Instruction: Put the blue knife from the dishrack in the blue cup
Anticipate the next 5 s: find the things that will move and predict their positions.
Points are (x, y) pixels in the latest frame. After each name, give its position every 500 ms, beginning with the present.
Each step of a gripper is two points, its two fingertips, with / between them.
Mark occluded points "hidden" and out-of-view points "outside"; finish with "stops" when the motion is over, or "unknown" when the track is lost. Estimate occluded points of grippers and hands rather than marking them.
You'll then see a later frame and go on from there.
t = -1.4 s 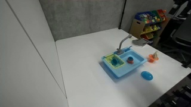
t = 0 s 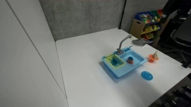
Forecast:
gripper: (174, 23)/(163, 23) (164, 29)/(151, 29) (152, 32)/(140, 33) (140, 36)/(130, 39) (138, 41)/(128, 43) (137, 42)/(127, 44) (132, 47)/(123, 49) (128, 50)/(119, 52) (122, 50)/(112, 51) (117, 51)/(108, 51) (116, 52)/(107, 52)

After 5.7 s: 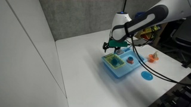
gripper: (115, 52)/(106, 52) (113, 55)/(104, 55) (111, 56)/(103, 56) (110, 56)/(103, 57) (110, 57)/(103, 57) (107, 57)/(105, 58) (107, 57)/(106, 57) (109, 56)/(105, 57) (111, 55)/(103, 56) (109, 56)/(105, 56) (108, 54)/(107, 54)

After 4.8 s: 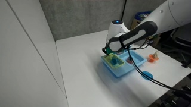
blue toy knife: (108, 56) (108, 54) (108, 52) (111, 50) (117, 51) (123, 52) (129, 52) (132, 52) (132, 54) (131, 55) (131, 56)
gripper: (108, 54)/(107, 55) (108, 53)/(107, 53) (108, 50)/(108, 50) (111, 47)/(111, 47) (118, 48)/(117, 48) (124, 50)/(124, 50) (130, 51)/(130, 51) (133, 51)/(133, 51) (133, 52)/(132, 52) (132, 53)/(132, 53) (132, 53)/(131, 53)

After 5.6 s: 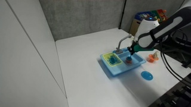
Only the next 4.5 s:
gripper: (132, 54)/(131, 54) (133, 55)/(132, 55) (136, 55)/(129, 55) (137, 53)/(128, 53) (140, 51)/(130, 52) (141, 47)/(132, 49) (145, 43)/(136, 45) (153, 36)/(144, 38) (166, 26)/(156, 28) (187, 15)/(175, 16)

